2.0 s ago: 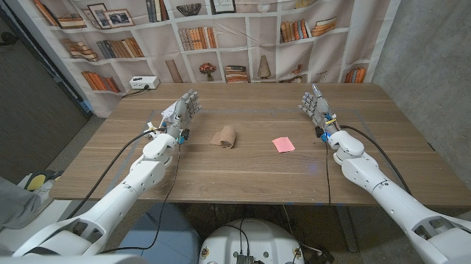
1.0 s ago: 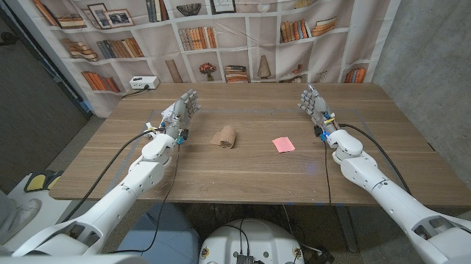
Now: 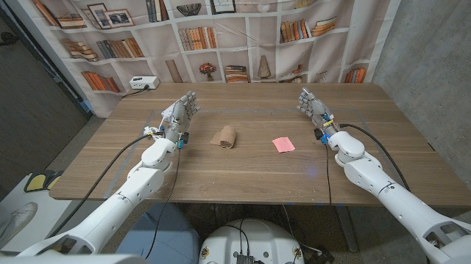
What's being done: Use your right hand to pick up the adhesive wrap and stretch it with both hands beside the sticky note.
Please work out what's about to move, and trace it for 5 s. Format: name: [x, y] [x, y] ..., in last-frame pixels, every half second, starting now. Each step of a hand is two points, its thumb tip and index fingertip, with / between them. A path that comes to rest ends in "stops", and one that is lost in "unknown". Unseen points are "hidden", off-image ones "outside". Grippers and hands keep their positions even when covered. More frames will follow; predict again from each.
right robot hand: [303, 88]/[302, 93] [297, 90]/[298, 94] [291, 93]/[294, 96] [285, 97]/[290, 98] [280, 101]/[286, 100] [273, 106]/[281, 101] [265, 110]/[274, 103] [261, 114]/[270, 104] [257, 118]/[266, 105] [251, 127]/[261, 107] [247, 131]/[256, 110]

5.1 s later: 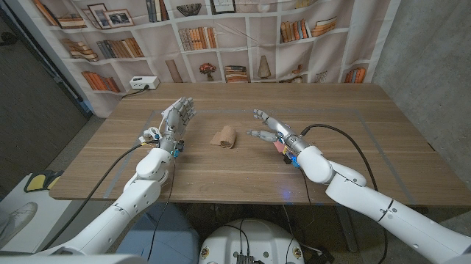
right robot hand: [247, 132]/[255, 111] [241, 134]/[249, 112] [236, 136]/[244, 113] [231, 139]/[239, 114] [226, 141]/[234, 113] [222, 142]/[228, 113] [221, 144]/[222, 115] [220, 147]/[219, 117] [220, 148]/[218, 119] [222, 148]/[218, 120] [224, 145]/[218, 120]

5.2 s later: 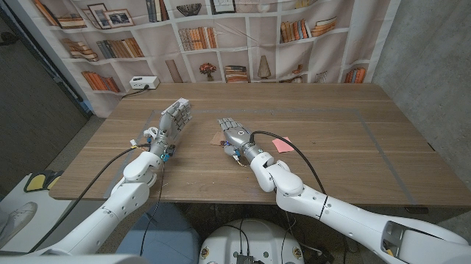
tan adhesive wrap roll: [225, 136] [225, 136] [225, 136] [225, 136] [225, 136] [226, 136] [226, 137] [227, 139] [227, 141] [234, 137] [242, 131]
left robot hand: [180, 101]/[188, 102] [181, 101]/[189, 102] [181, 101]/[189, 102] [181, 101]/[189, 102] [182, 101]/[191, 102] [183, 101]/[192, 102] [184, 101]/[193, 102] [184, 102]/[193, 103] [184, 102]/[193, 103] [187, 102]/[195, 102] [190, 100]/[199, 100]
right robot hand: [224, 144]/[219, 120] [224, 144]/[219, 121] [224, 144]/[220, 122] [225, 144]/[220, 123] [225, 144]/[221, 124] [226, 144]/[222, 124] [226, 144]/[222, 125] [228, 145]/[222, 126] [230, 146]/[222, 128] [238, 140]/[227, 122] [247, 133]/[235, 115]

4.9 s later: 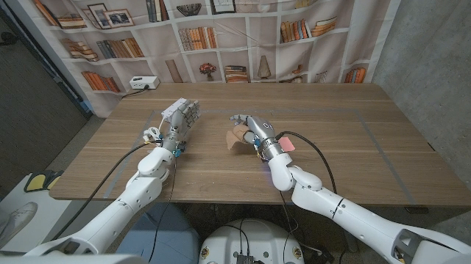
tan adhesive wrap roll: [239, 135] [251, 122] [263, 108] [270, 101] [272, 96] [271, 91] [270, 88] [269, 86] [267, 86] [265, 86] [263, 86]
left robot hand: [188, 101]/[197, 101] [194, 97]/[202, 98] [199, 92]/[207, 94] [201, 91]/[211, 93] [204, 88]/[216, 91] [217, 84]/[230, 91] [227, 83]/[241, 91] [232, 84]/[245, 92] [236, 85]/[247, 93] [242, 88]/[250, 95] [246, 89]/[252, 97]
right robot hand: [244, 136]/[230, 118] [256, 124]/[245, 106] [269, 112]/[259, 94] [276, 105]/[266, 88] [278, 101]/[268, 82] [277, 96]/[267, 77] [277, 92]/[267, 72] [276, 91]/[267, 69] [274, 90]/[265, 67] [272, 90]/[263, 66] [269, 90]/[261, 65]

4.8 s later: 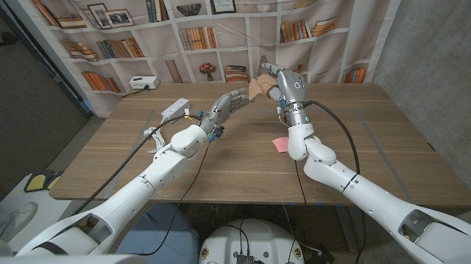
left robot hand: [245, 89]/[251, 97] [247, 89]/[254, 97] [247, 89]/[252, 95] [247, 87]/[249, 94] [250, 89]/[250, 94] [252, 92]/[249, 93] [255, 98]/[247, 93] stops

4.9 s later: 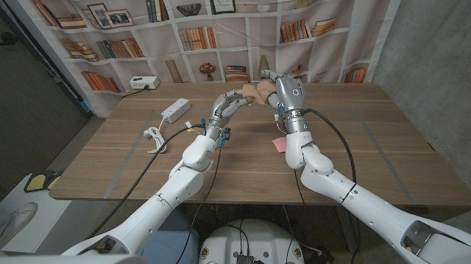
tan adhesive wrap roll: [262, 92] [264, 91] [267, 87] [271, 82] [277, 77] [281, 74] [285, 74] [289, 74] [290, 75] [286, 76] [281, 78]
left robot hand: [252, 99]/[244, 92] [249, 97]/[241, 92] [245, 96]/[237, 91] [243, 97]/[235, 91] [241, 97]/[235, 92] [239, 98]/[234, 93] [238, 99]/[232, 94] [233, 101]/[229, 96] [223, 100]/[219, 96] [211, 99]/[208, 95] [202, 100]/[198, 96]
right robot hand: [270, 97]/[263, 72] [273, 95]/[267, 72] [279, 89]/[277, 69] [285, 83]/[284, 63] [293, 77]/[294, 57] [303, 75]/[304, 53] [310, 75]/[312, 54] [318, 74]/[323, 57] [322, 74]/[328, 60] [323, 75]/[328, 63] [323, 76]/[327, 65]

